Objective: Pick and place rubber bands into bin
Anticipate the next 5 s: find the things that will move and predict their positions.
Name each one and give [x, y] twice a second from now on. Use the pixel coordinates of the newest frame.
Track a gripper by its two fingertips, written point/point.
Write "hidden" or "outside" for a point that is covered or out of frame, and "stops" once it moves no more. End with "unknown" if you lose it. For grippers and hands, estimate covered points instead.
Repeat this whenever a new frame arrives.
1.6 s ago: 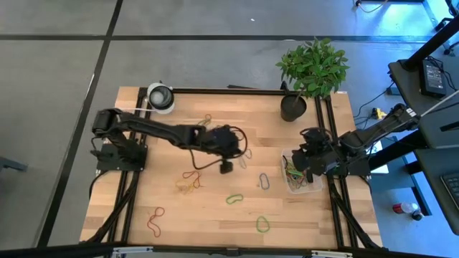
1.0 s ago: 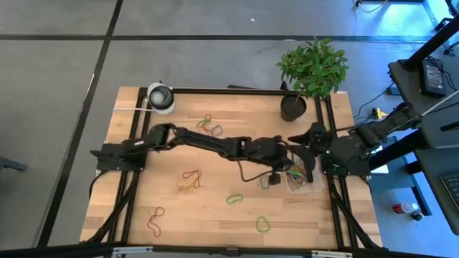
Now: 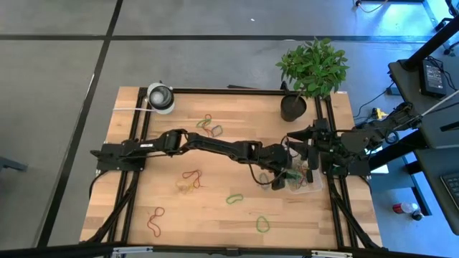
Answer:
red rubber band: [192, 178] [192, 178] [192, 178] [192, 178] [192, 178] [192, 178] [199, 176] [233, 169] [277, 170] [295, 172] [296, 171]
robot's left gripper: [292, 169]/[293, 177] [276, 171]/[276, 172] [242, 158]/[242, 158] [196, 160]/[196, 160] [191, 163]/[189, 169] [196, 168]/[195, 174] [203, 167]/[203, 167] [232, 162]/[232, 162] [288, 172]/[288, 172] [295, 168]/[295, 171] [278, 157]/[278, 162]
robot's right gripper: [285, 143]/[287, 135] [285, 143]/[287, 135] [278, 150]/[282, 141] [263, 163]/[269, 156] [262, 168]/[268, 161] [267, 164]/[272, 157] [278, 159]/[281, 151] [290, 151]/[291, 141] [297, 142]/[296, 132] stops

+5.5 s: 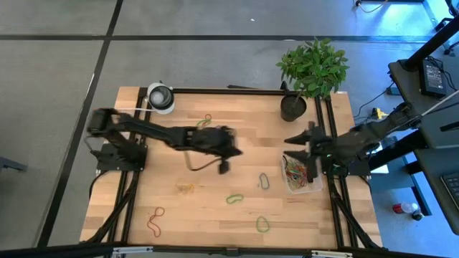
green rubber band: [235, 199] [235, 199] [235, 199] hidden hidden [268, 177] [283, 169] [292, 166] stops
robot's left gripper: [243, 153]/[243, 153] [205, 148]/[205, 148] [195, 150]/[195, 150] [193, 155]/[193, 155] [193, 156]/[193, 156] [193, 157]/[193, 157] [195, 150]/[195, 150] [195, 144]/[195, 145] stops
robot's right gripper: [284, 152]/[285, 142] [251, 176]/[253, 166] [237, 197]/[238, 187] [235, 199]/[236, 194] [242, 194]/[242, 194] [265, 179]/[265, 179] [301, 167]/[301, 167] [303, 172]/[305, 171] [303, 171]/[311, 167] [306, 163]/[314, 160] [298, 170]/[305, 168]

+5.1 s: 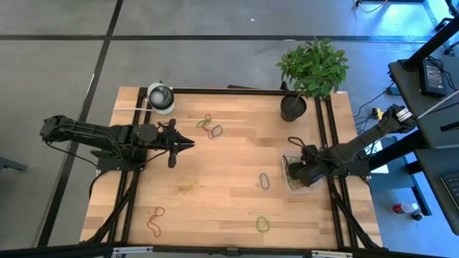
robot's right gripper: [298, 171]/[305, 169] [287, 164]/[293, 161] [266, 170]/[270, 164] [265, 178]/[267, 173] [261, 177]/[261, 177] [260, 168]/[260, 168] [261, 177]/[262, 171] [262, 178]/[263, 174] [257, 171]/[257, 170] [302, 152]/[302, 152] [300, 168]/[301, 167]

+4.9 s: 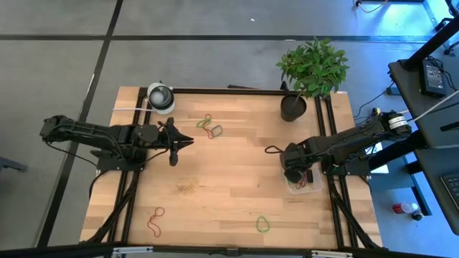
red rubber band: [156, 221] [156, 221] [156, 221] [156, 221] [156, 221] hidden hidden hidden hidden [293, 168] [293, 171]
robot's left gripper: [194, 140]/[194, 142] [194, 141]/[194, 144] [183, 155]/[184, 164] [157, 182]/[162, 187] [152, 205]/[158, 209] [152, 220]/[154, 221] [172, 212]/[172, 212] [213, 171]/[213, 171] [260, 150]/[260, 150] [300, 163]/[300, 163] [288, 165]/[288, 169]
robot's right gripper: [299, 167]/[299, 166] [298, 167]/[303, 161] [301, 155]/[307, 149] [302, 153]/[308, 146] [302, 153]/[308, 146] [302, 153]/[308, 145] [305, 150]/[310, 143] [306, 150]/[310, 143] [302, 135]/[307, 128] [300, 130]/[306, 123] [300, 129]/[305, 122]

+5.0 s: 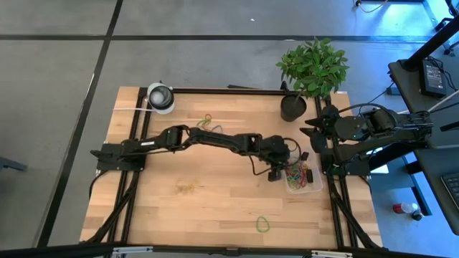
robot's left gripper: [288, 165]/[288, 169] [279, 146]/[279, 150] [249, 133]/[250, 136] [219, 122]/[220, 124] [204, 111]/[207, 115] [200, 118]/[203, 122] [199, 122]/[201, 125] [201, 126]/[201, 126] [207, 117]/[207, 117] [236, 132]/[236, 132] [283, 152]/[283, 152]

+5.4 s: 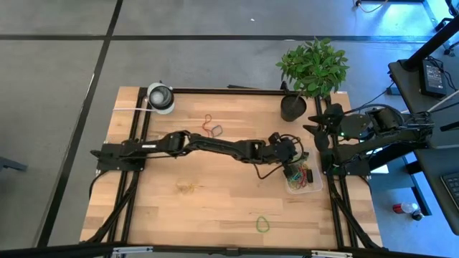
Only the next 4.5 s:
blue-gray rubber band: [217, 131] [217, 131] [217, 131] [217, 131] [217, 131] hidden hidden hidden hidden [291, 165]
robot's left gripper: [296, 153]/[296, 153] [294, 149]/[296, 154] [278, 157]/[278, 161] [248, 162]/[248, 162] [211, 163]/[211, 163] [190, 163]/[190, 163] [186, 163]/[186, 163] [186, 160]/[186, 160] [190, 156]/[190, 156] [204, 156]/[204, 156]
robot's right gripper: [302, 127]/[308, 119] [303, 127]/[308, 119] [302, 127]/[308, 119] [280, 133]/[285, 124] [226, 134]/[233, 127] [218, 133]/[226, 129] [222, 132]/[228, 129] [228, 135]/[228, 135] [258, 136]/[258, 136] [302, 155]/[302, 155]

